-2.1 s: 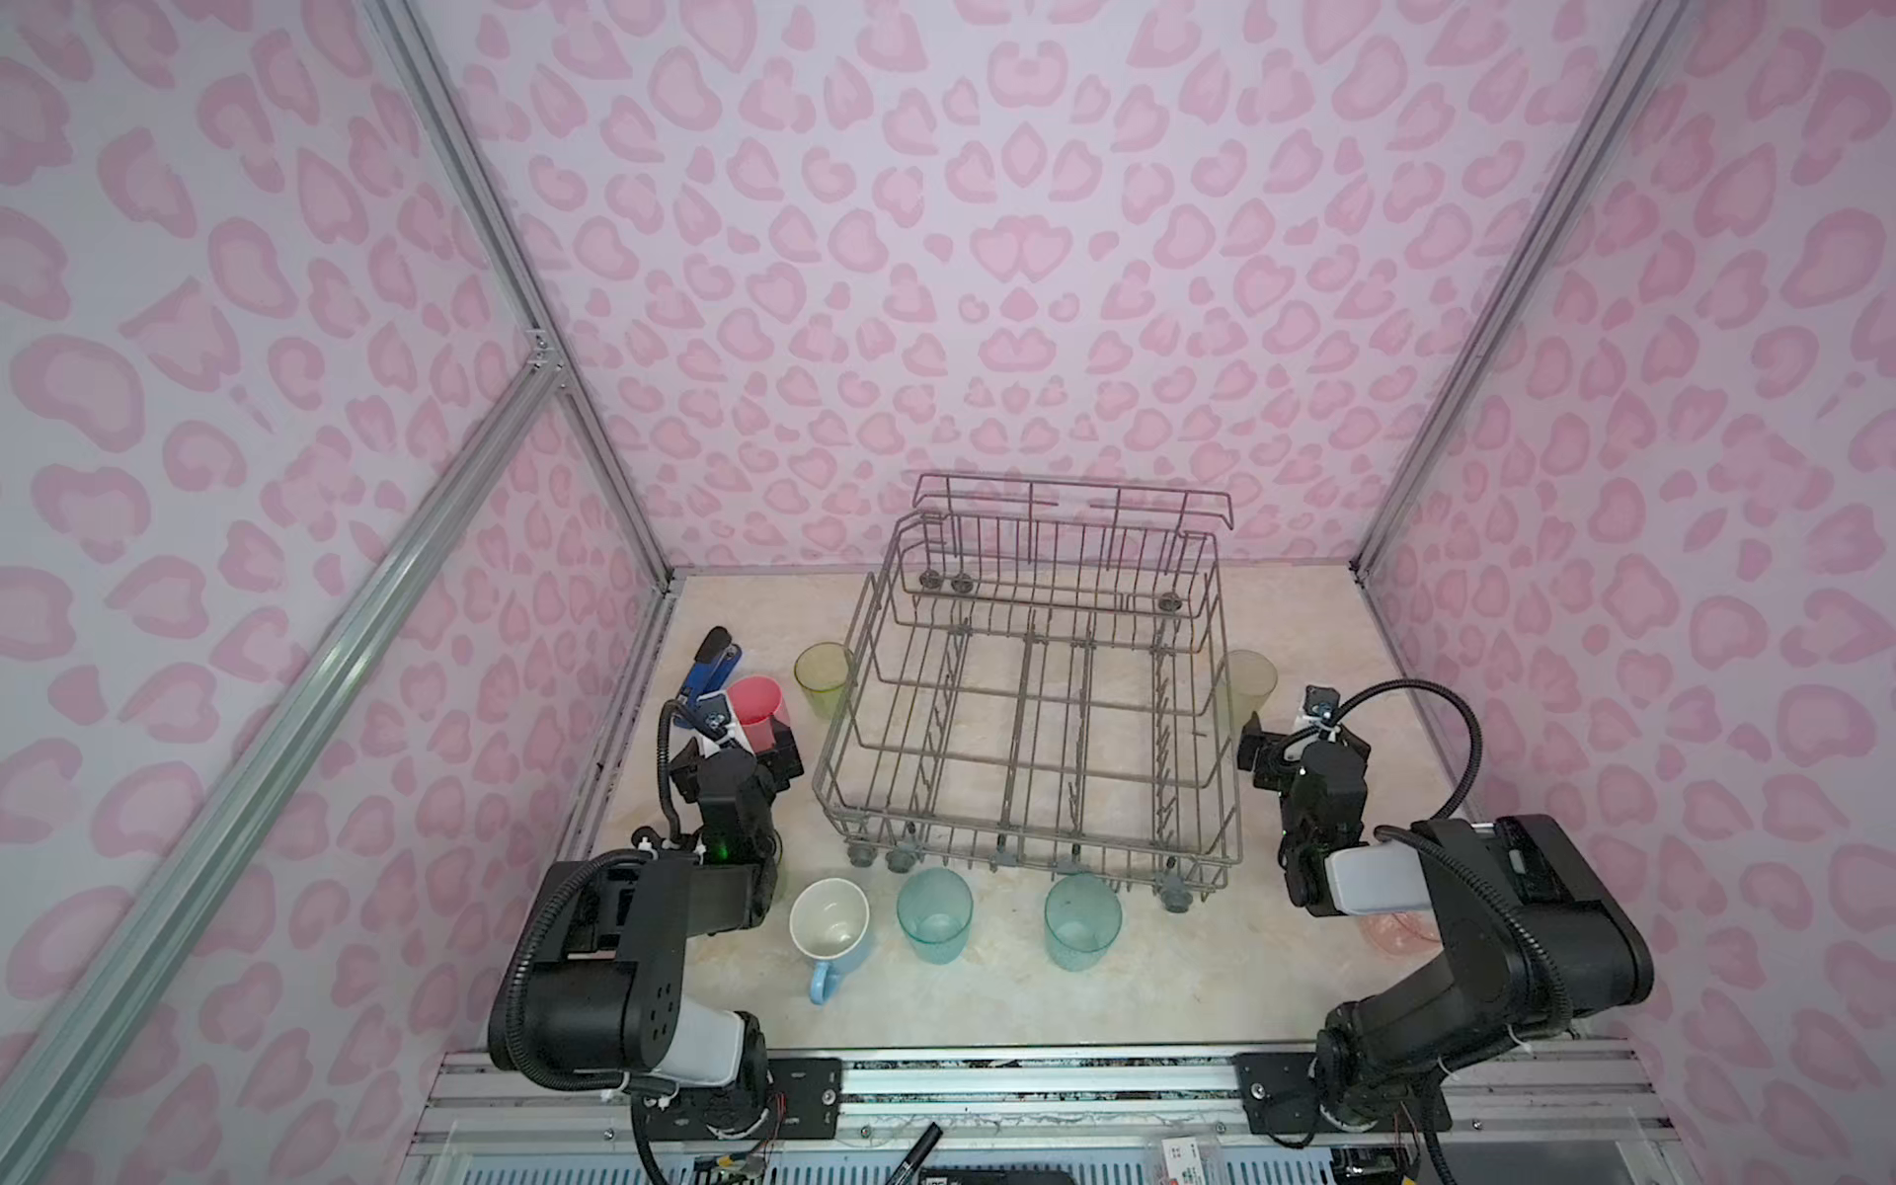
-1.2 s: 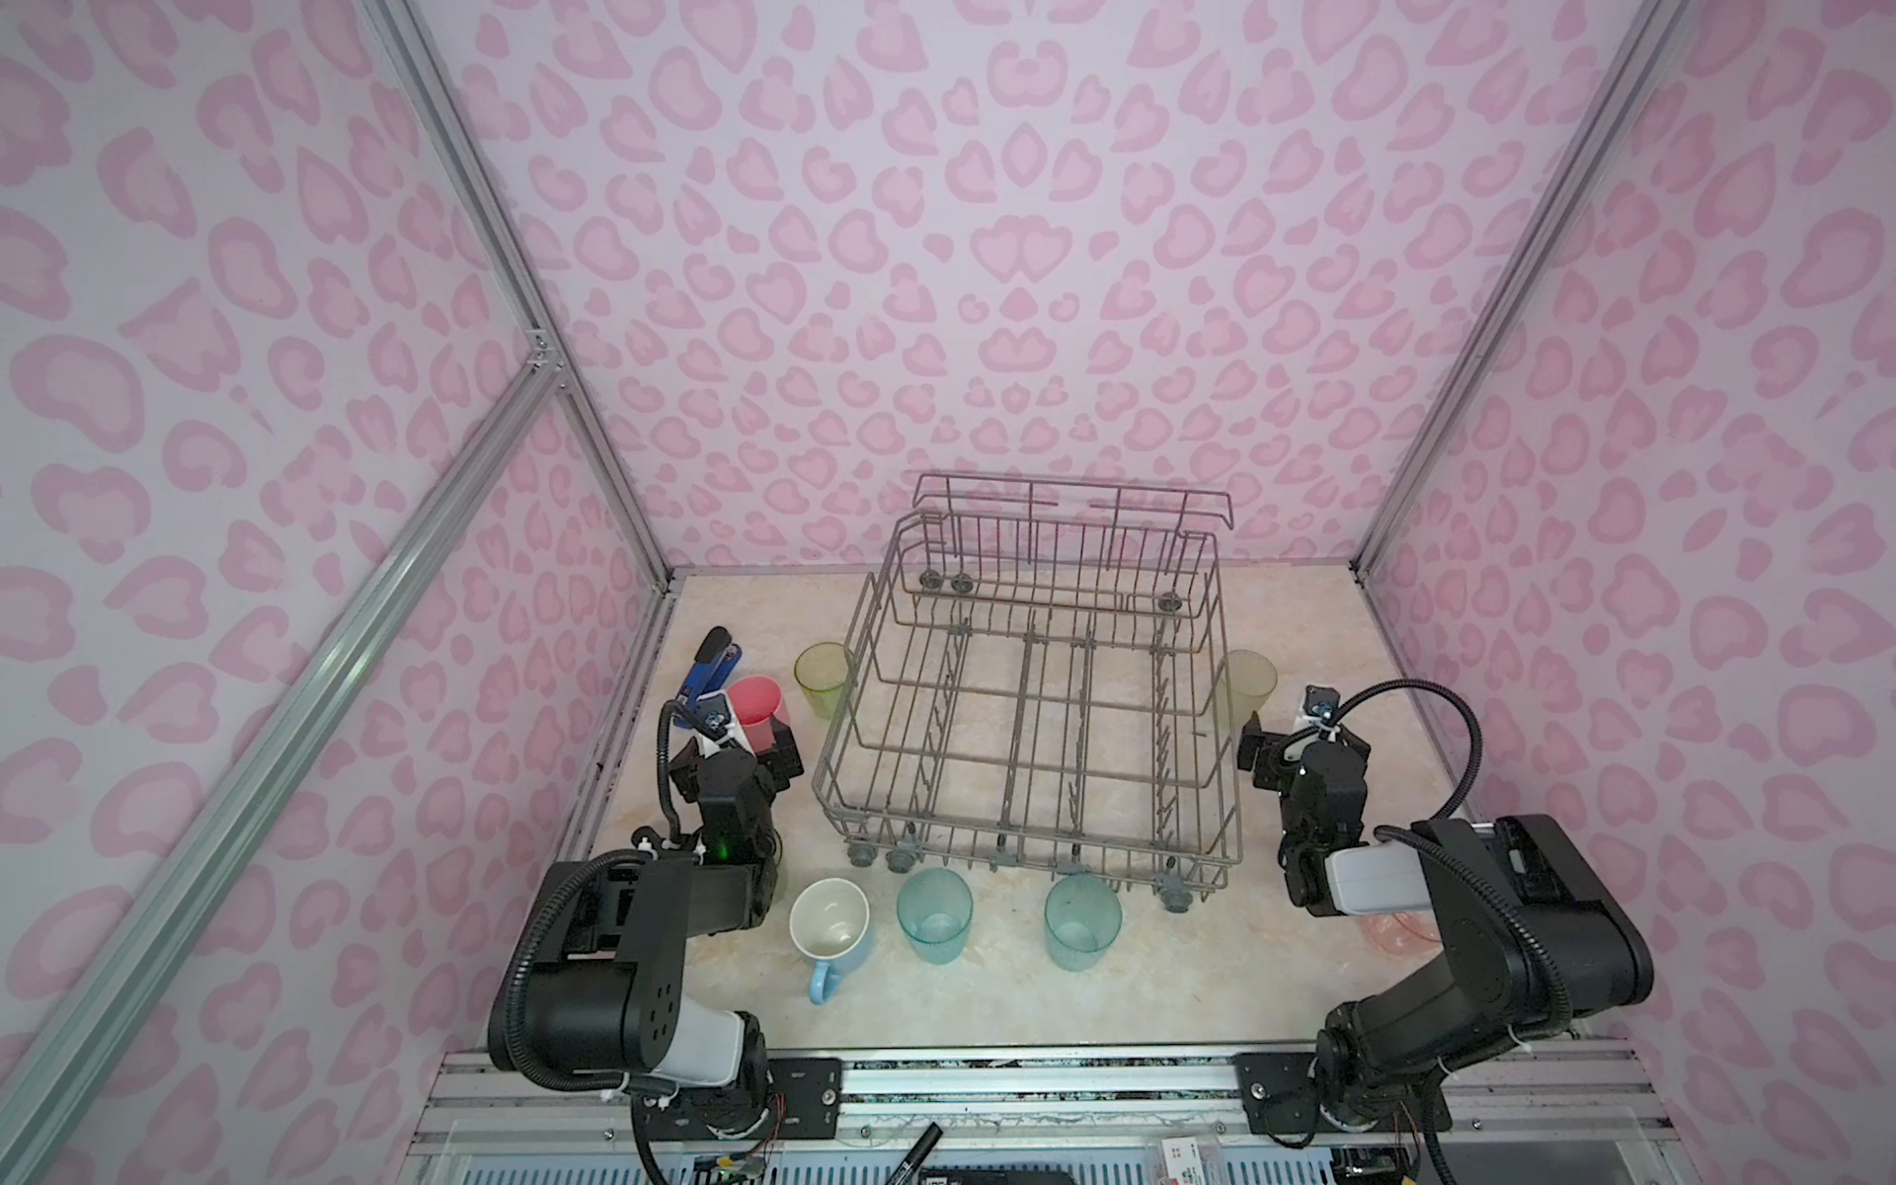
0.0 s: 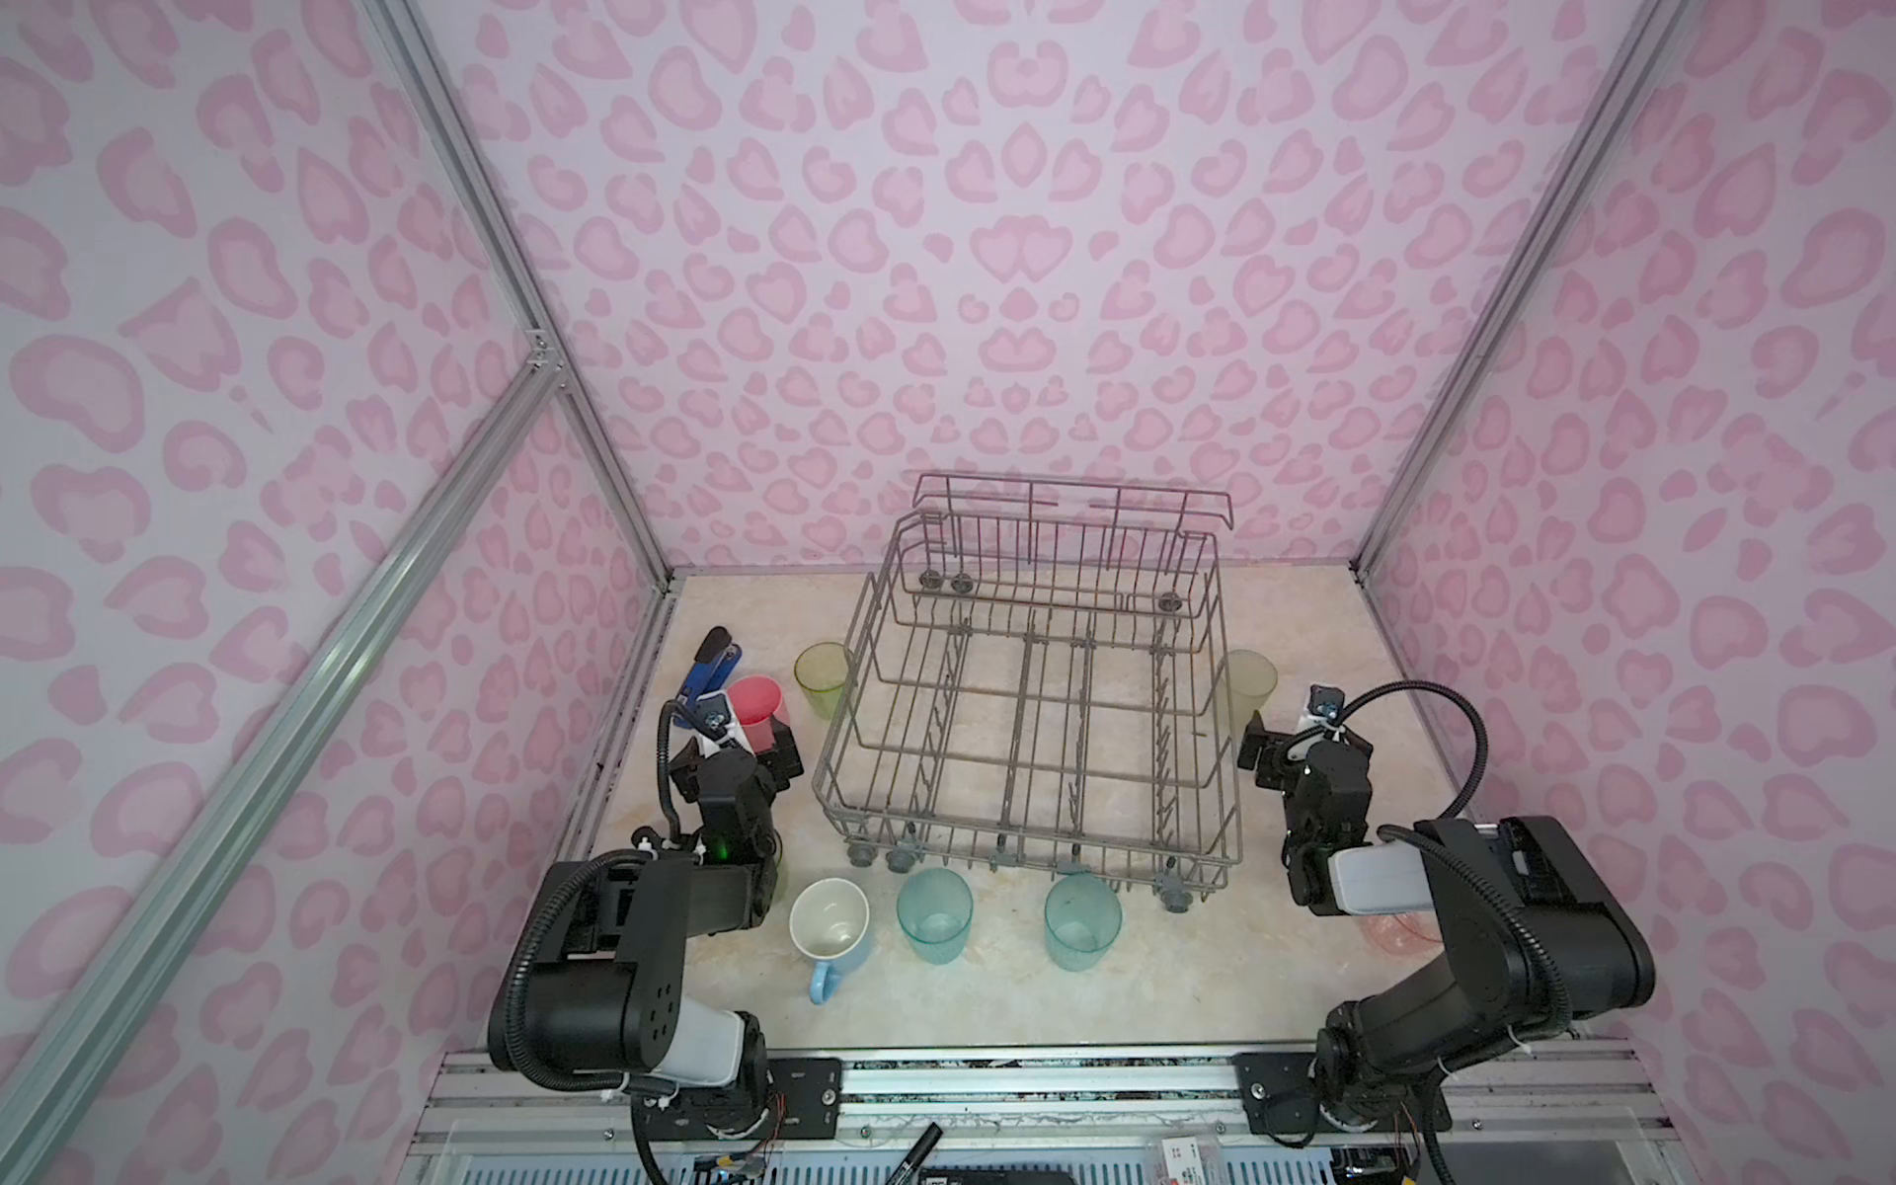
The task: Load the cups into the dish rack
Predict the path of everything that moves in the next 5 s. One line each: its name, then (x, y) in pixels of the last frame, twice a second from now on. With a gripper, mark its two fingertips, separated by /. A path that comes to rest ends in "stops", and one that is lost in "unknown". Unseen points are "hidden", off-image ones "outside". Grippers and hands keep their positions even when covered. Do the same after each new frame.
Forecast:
robot's left gripper: (699, 740)/(772, 719) (697, 740)/(772, 718) (697, 738)/(773, 717) (687, 723)/(765, 699) (665, 690)/(742, 656) (686, 652)/(749, 622) (732, 645)/(782, 627) (761, 641)/(803, 632) (782, 663)/(817, 658) (791, 672)/(817, 668) (801, 671)/(812, 669)
robot's right gripper: (1258, 716)/(1335, 728) (1259, 721)/(1336, 733) (1264, 722)/(1341, 735) (1266, 713)/(1345, 727) (1287, 683)/(1366, 702) (1319, 647)/(1396, 680) (1254, 652)/(1325, 668) (1193, 667)/(1261, 672) (1175, 676)/(1242, 678) (1160, 682)/(1227, 682) (1159, 683)/(1226, 683)

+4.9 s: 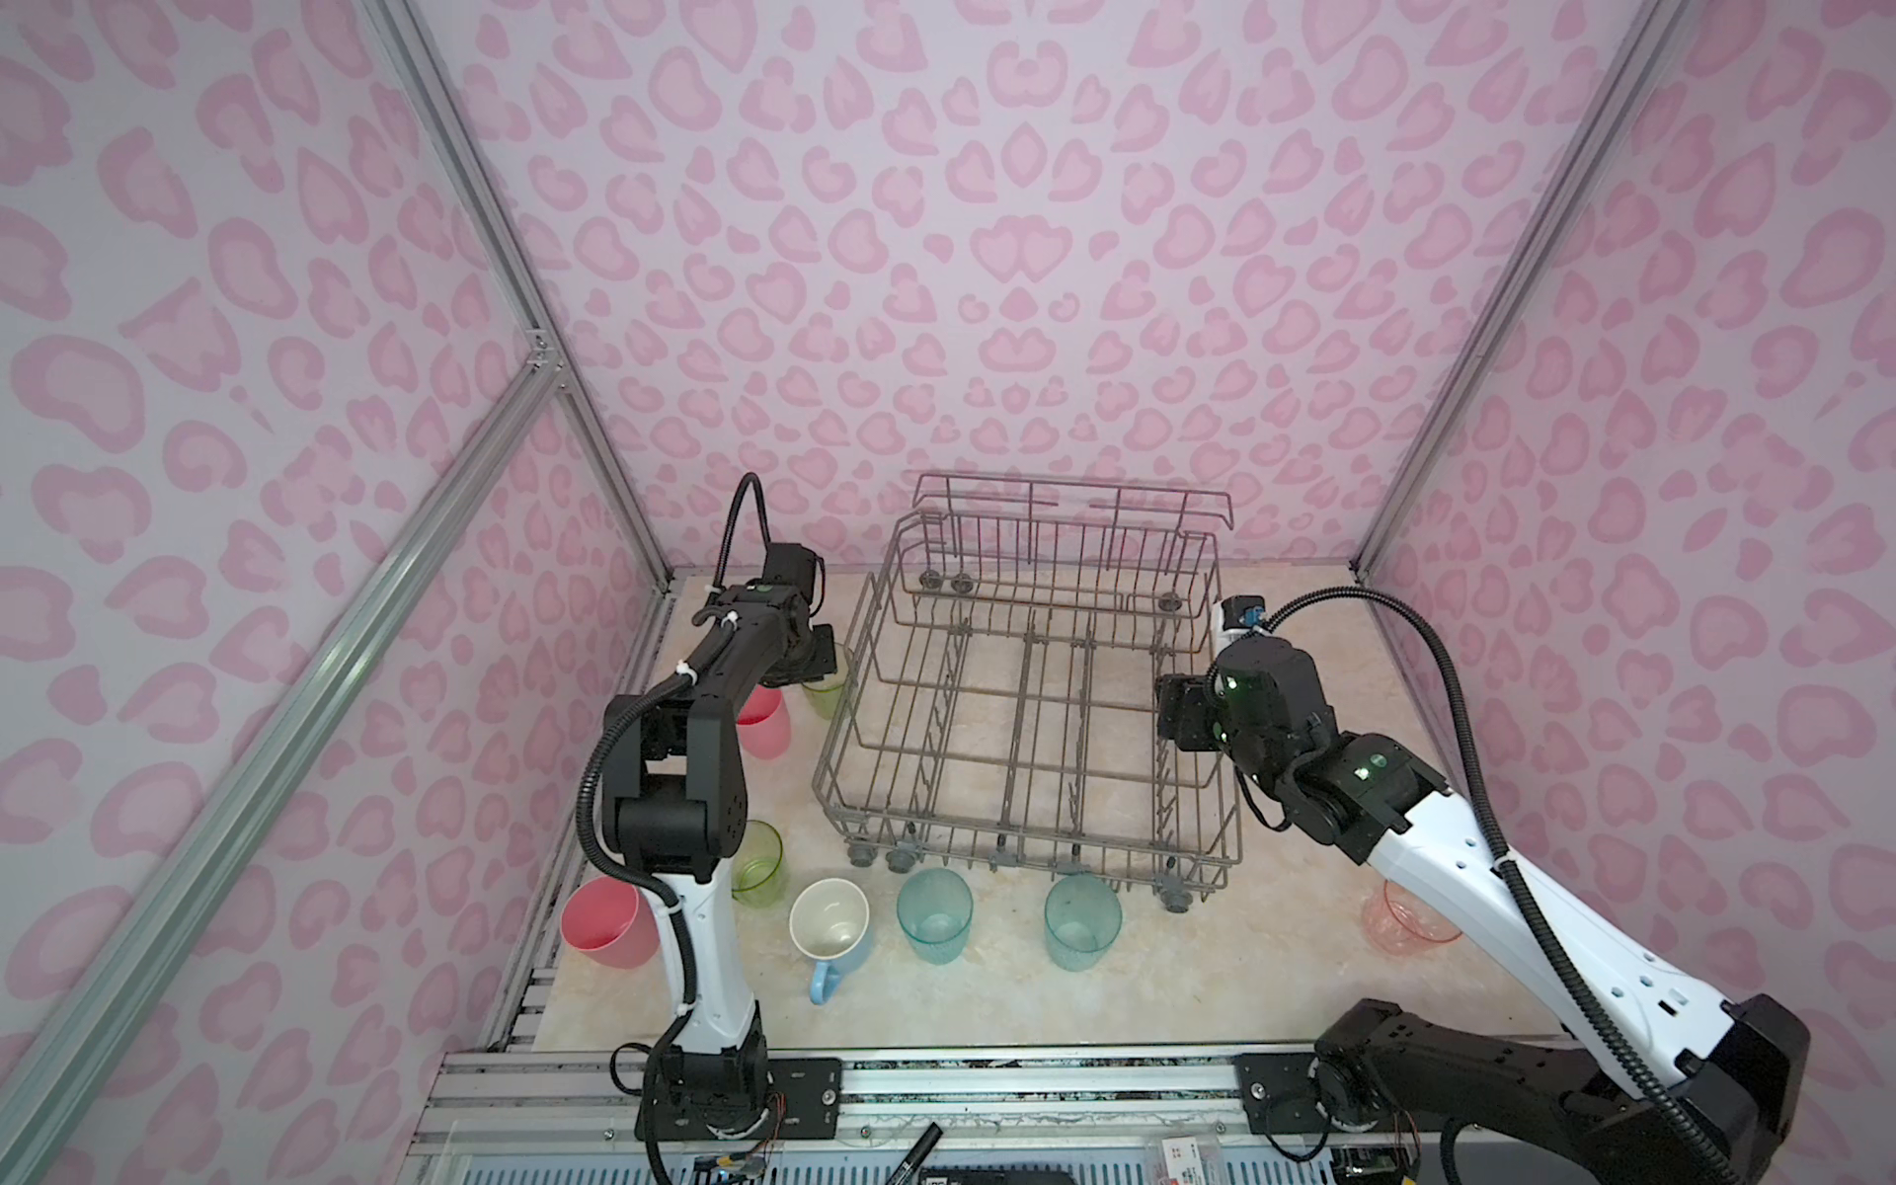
pale yellow-green translucent cup: (824, 681) (826, 675) (826, 640) (788, 593) (833, 559) (930, 543) (1016, 564) (1102, 585) (1140, 587) (1164, 591) (1182, 595)
robot's left gripper: (799, 672)/(814, 671) (803, 668)/(809, 668) (797, 637)/(802, 637) (748, 609)/(753, 608) (759, 541)/(764, 539) (899, 553)/(903, 551) (1000, 561)/(1002, 559) (1065, 585)/(1067, 585) (1107, 585)/(1109, 584) (1130, 586)/(1134, 585) (1126, 580)/(1144, 576)
robot's right gripper: (1158, 683)/(1226, 683) (1163, 681)/(1230, 682) (1167, 678)/(1236, 680) (1167, 676)/(1235, 678) (1162, 669)/(1232, 675) (1130, 580)/(1179, 613) (1139, 527)/(1147, 587) (1175, 536)/(1167, 606) (1177, 543)/(1168, 612) (1182, 550)/(1174, 605) (1199, 553)/(1193, 606)

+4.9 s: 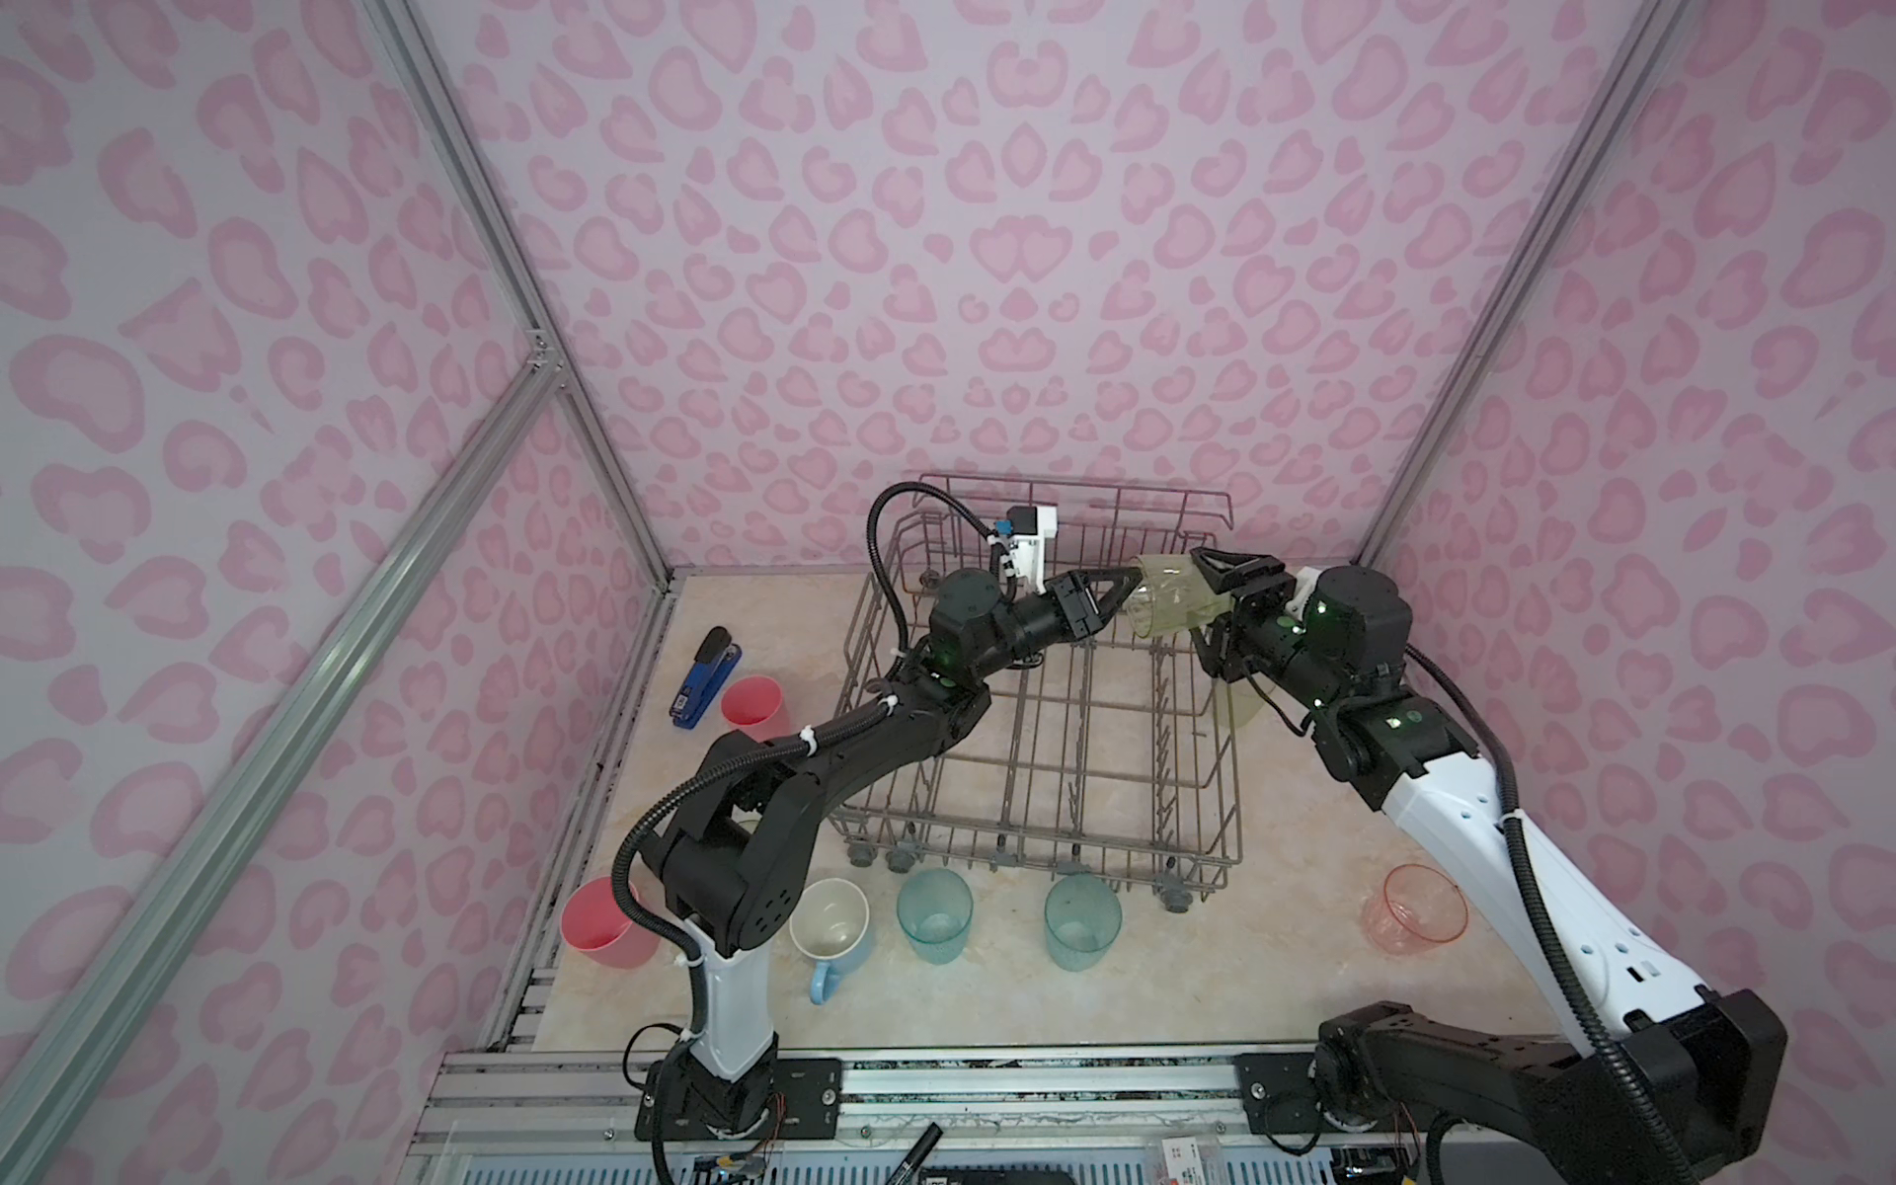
pale yellow-green translucent cup: (1176, 595) (1204, 591) hidden hidden hidden hidden hidden hidden hidden hidden (1143, 628)
robot's left gripper: (1129, 578)/(1143, 575) (1114, 579)/(1147, 575) (999, 572)/(1054, 565) (919, 634)/(981, 640) (914, 642)/(974, 656) (913, 639)/(974, 653) (910, 639)/(970, 652) (909, 639)/(969, 651) (904, 639)/(967, 651) stops
robot's right gripper: (1195, 554)/(1188, 607) (1223, 553)/(1222, 604) (1218, 553)/(1248, 594) (1140, 568)/(1197, 580) (1137, 578)/(1190, 583) (1142, 576)/(1192, 584) (1140, 590)/(1189, 600) (1139, 594)/(1186, 607) (1135, 592)/(1186, 605) (1140, 584)/(1210, 599) (1157, 554)/(1234, 568)

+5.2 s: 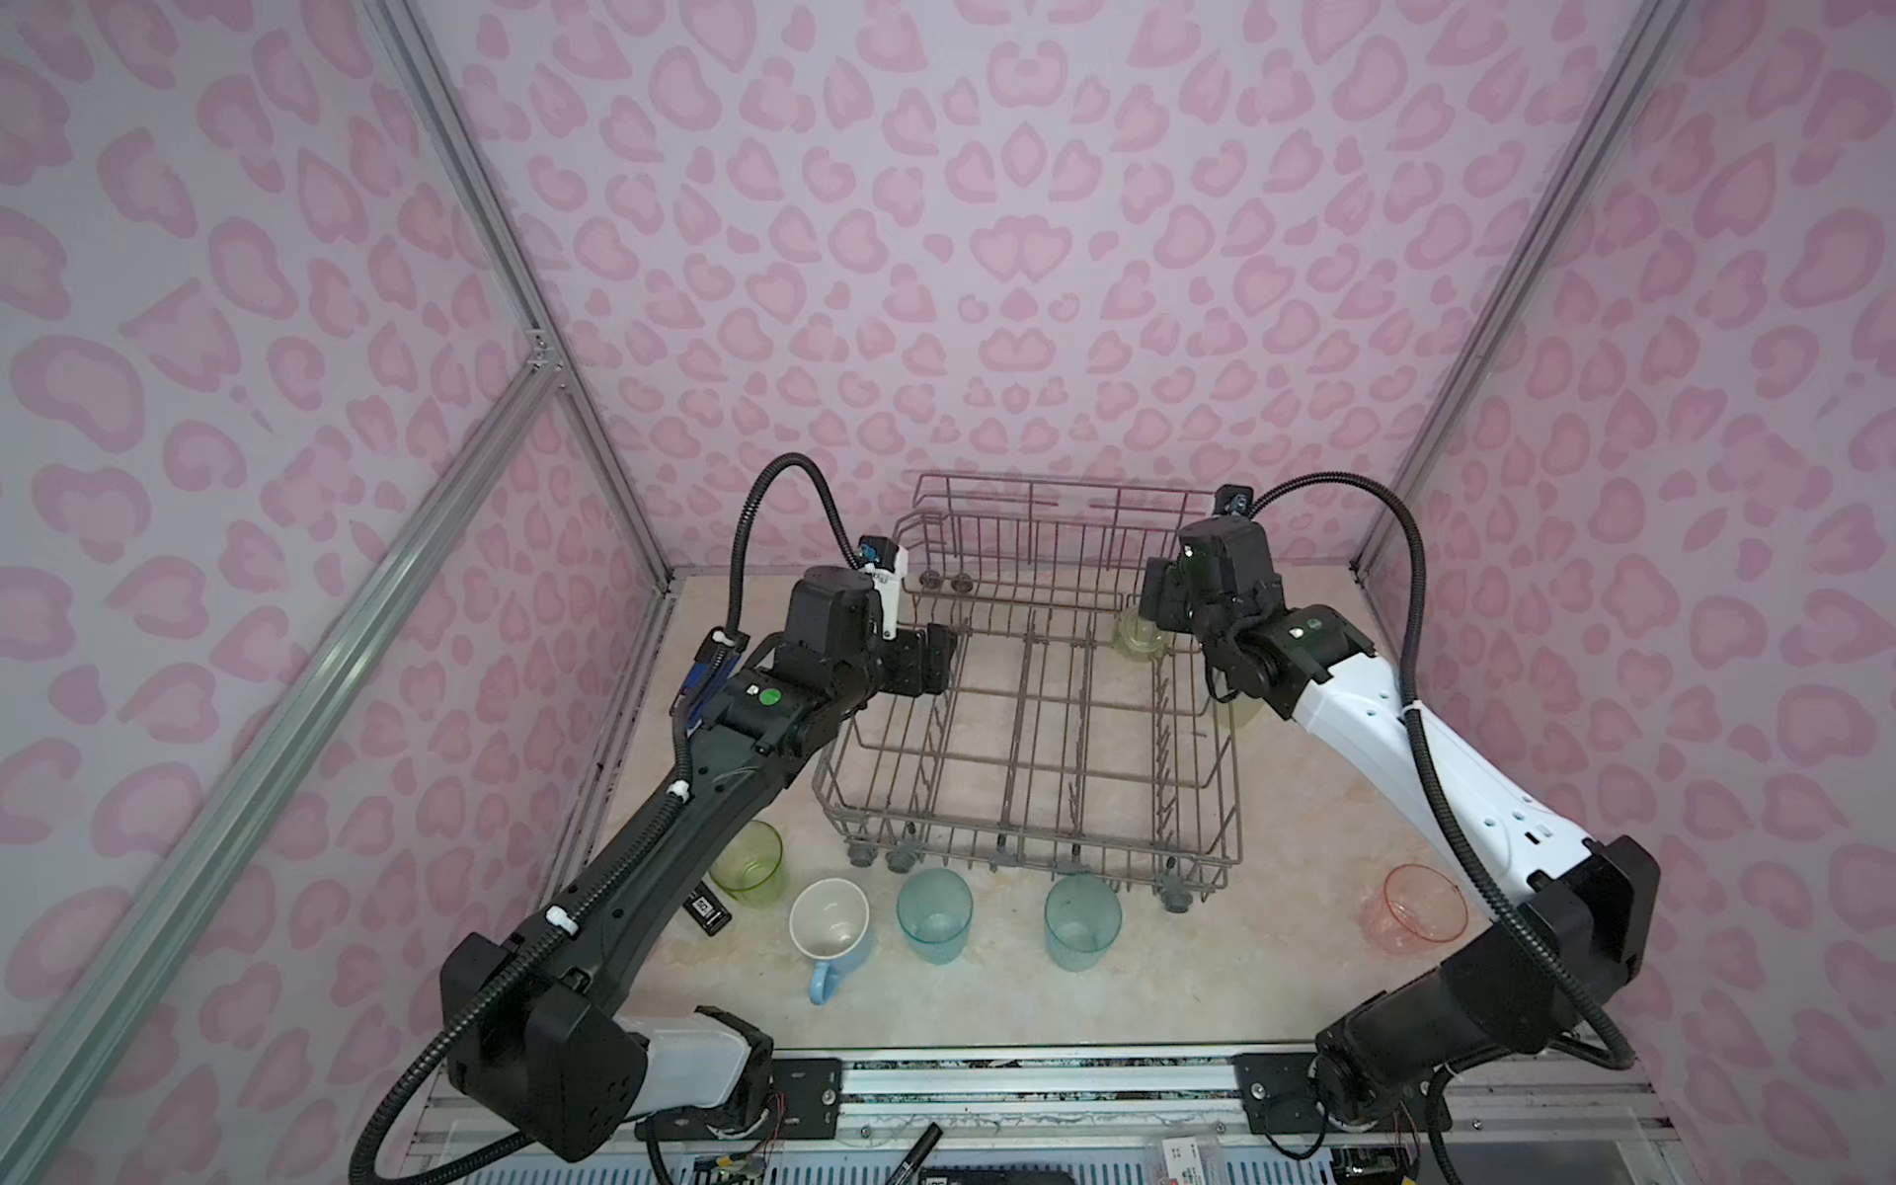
robot's left gripper: (888, 628)/(956, 637) (827, 661)/(893, 653) (718, 729)/(777, 710) (690, 731)/(735, 712) (709, 727)/(742, 712) (724, 726)/(736, 721) (723, 704)/(731, 701) (727, 681)/(733, 678) (699, 725)/(731, 708) (719, 750)/(731, 744) (712, 721)/(716, 719)
robot's right gripper: (1159, 574)/(1236, 583) (1153, 692)/(1224, 686) (1108, 735)/(1168, 719) (1083, 754)/(1139, 728) (1082, 757)/(1138, 731) (1086, 758)/(1143, 732) (1088, 760)/(1147, 737) (1056, 759)/(1117, 742) stops

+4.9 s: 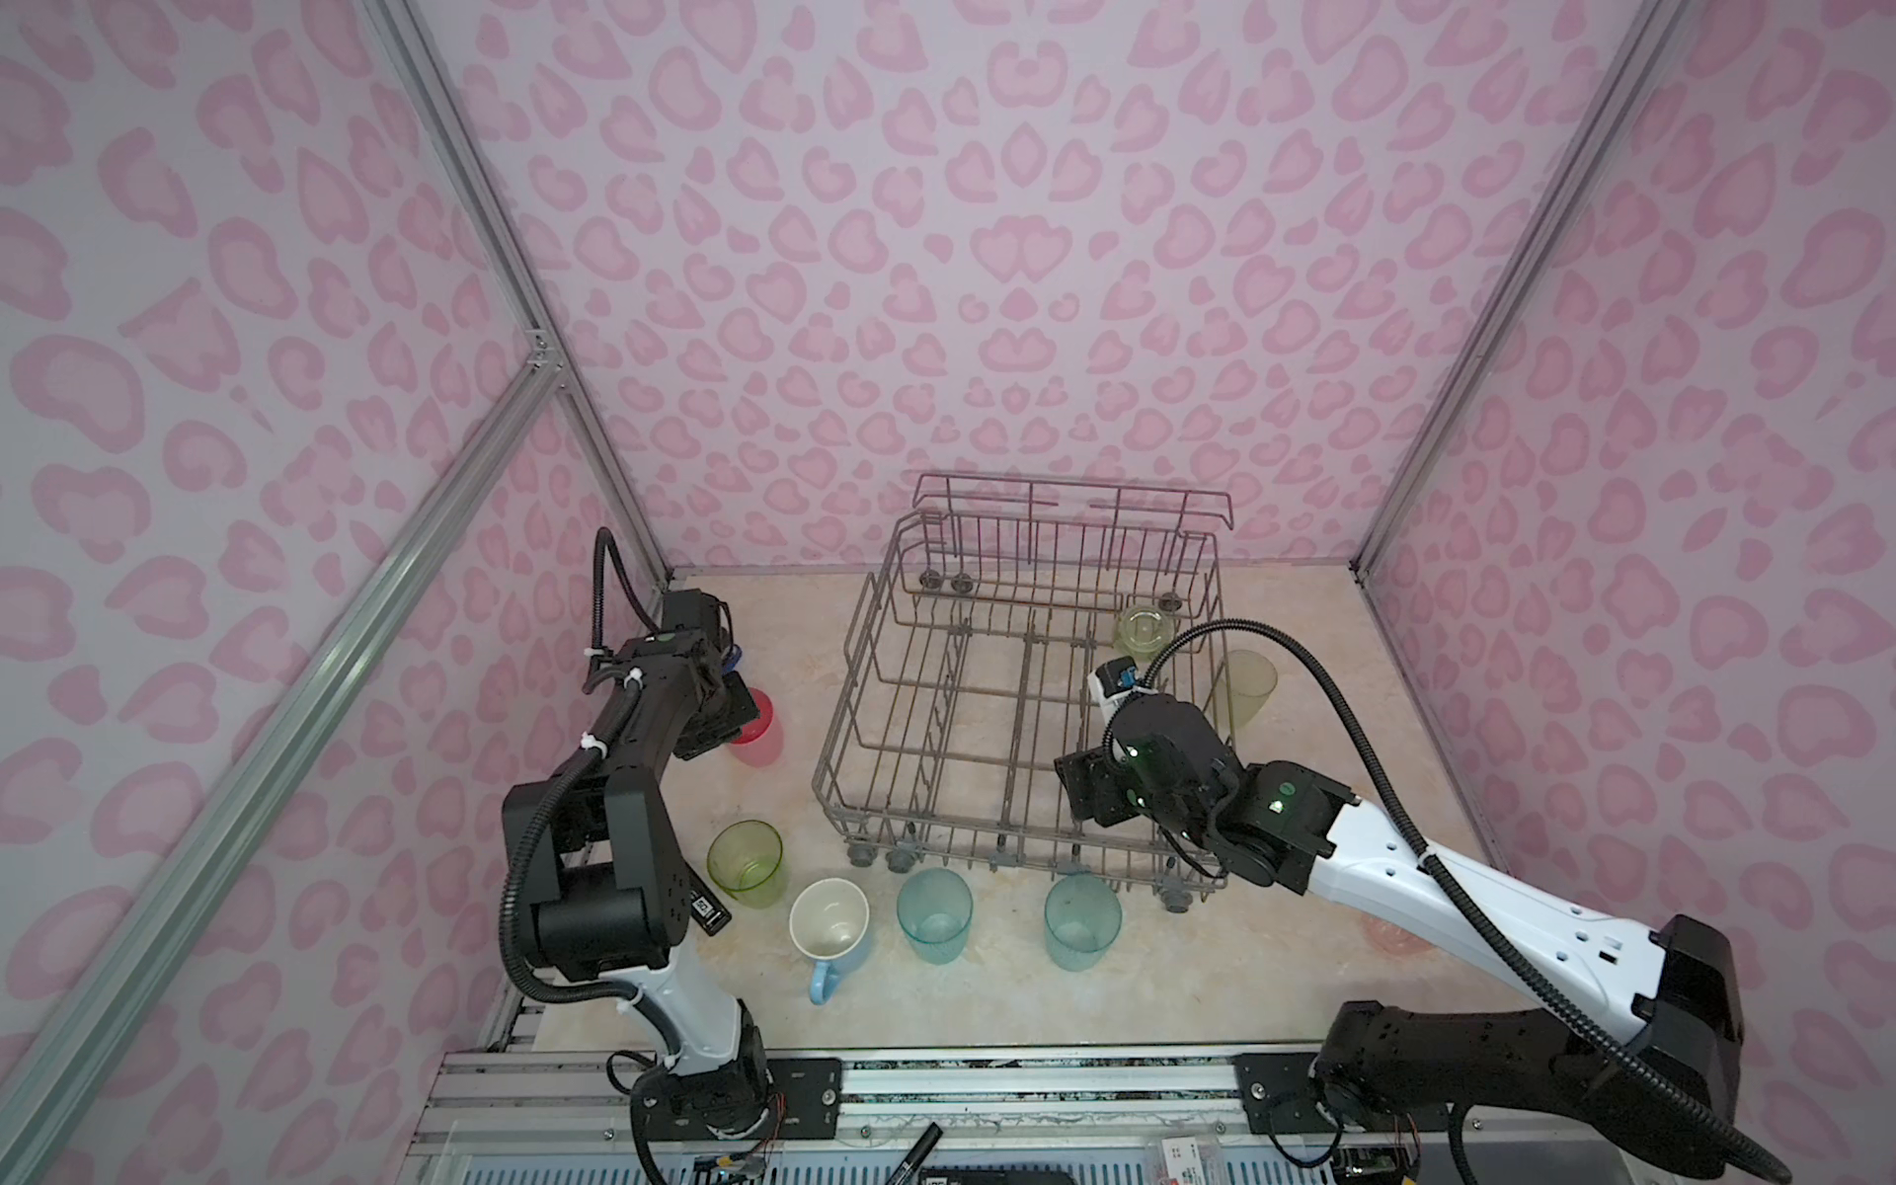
pink plastic cup: (749, 726) (738, 622) (826, 592) (925, 588) (973, 592) (1021, 596) (1055, 598) (1077, 597) (1099, 596) (1100, 606) hidden
robot's left gripper: (718, 737)/(722, 735) (707, 640)/(710, 637) (802, 612)/(804, 609) (924, 609)/(926, 607) (998, 605)/(999, 603) (1021, 613)/(1022, 611) (1018, 617)/(1027, 606) (985, 635)/(1014, 613) (883, 641)/(947, 628) (844, 687)/(915, 691) (860, 677)/(927, 684)
robot's right gripper: (1059, 765)/(1122, 744) (1039, 747)/(1105, 733) (1027, 672)/(1091, 685) (1053, 580)/(1083, 632) (1061, 542)/(1066, 607) (1065, 545)/(1064, 606) (1074, 552)/(1073, 598) (1083, 549)/(1090, 591) (1123, 547)/(1152, 581) (1103, 546)/(1151, 564) (1076, 551)/(1123, 563)

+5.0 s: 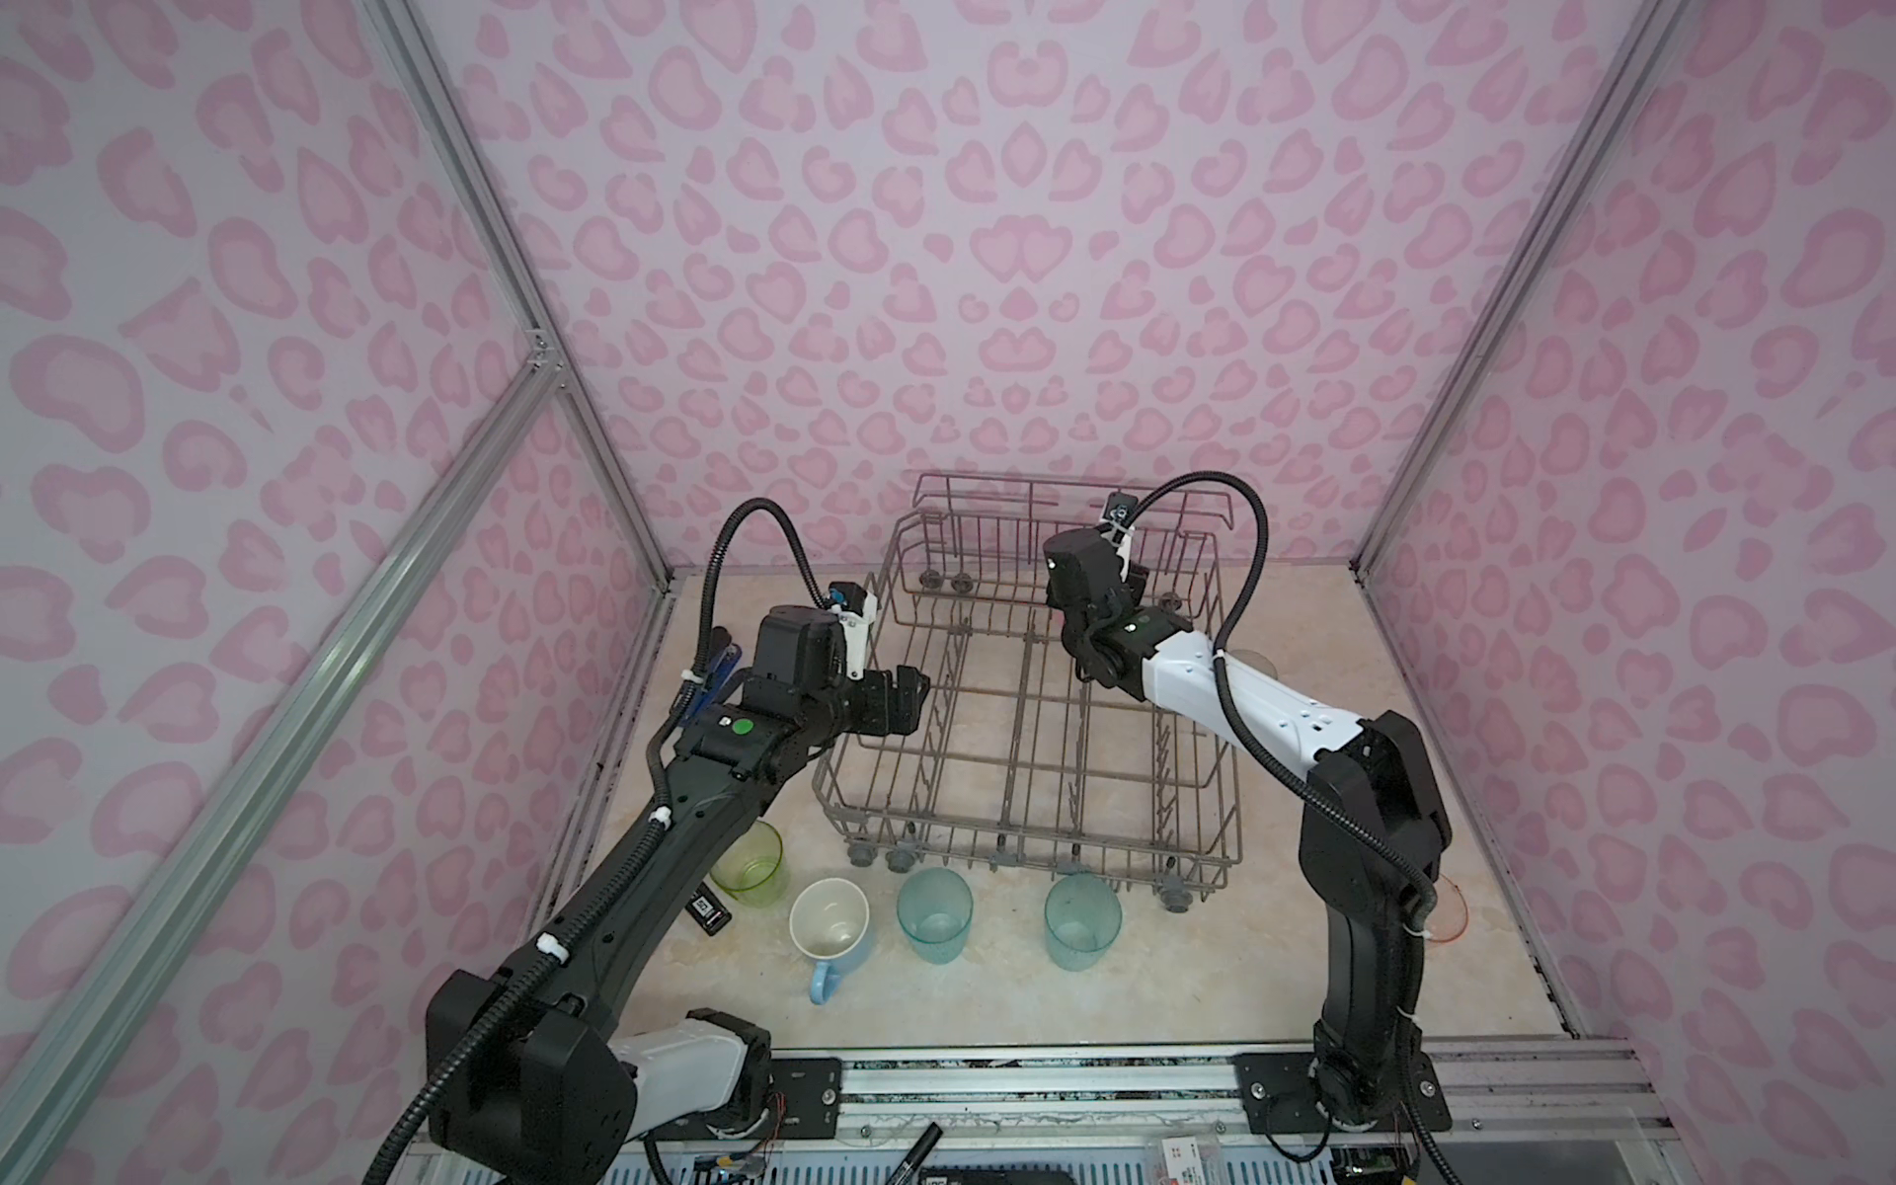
robot's left gripper: (861, 677)/(929, 684) (867, 678)/(934, 685) (870, 678)/(935, 684) (872, 677)/(937, 683) (867, 676)/(933, 682) (848, 678)/(917, 680) (786, 694)/(848, 671) (748, 793)/(790, 753) (749, 826)/(782, 786) (748, 850)/(774, 820) (755, 842)/(766, 830)
robot's right gripper: (1074, 552)/(1121, 564) (1068, 559)/(1114, 570) (1059, 575)/(1103, 585) (1056, 585)/(1104, 596) (1052, 572)/(1121, 583) (1057, 571)/(1130, 576) (1071, 635)/(1145, 617) (1082, 691)/(1149, 659) (1047, 748)/(1105, 698) stops

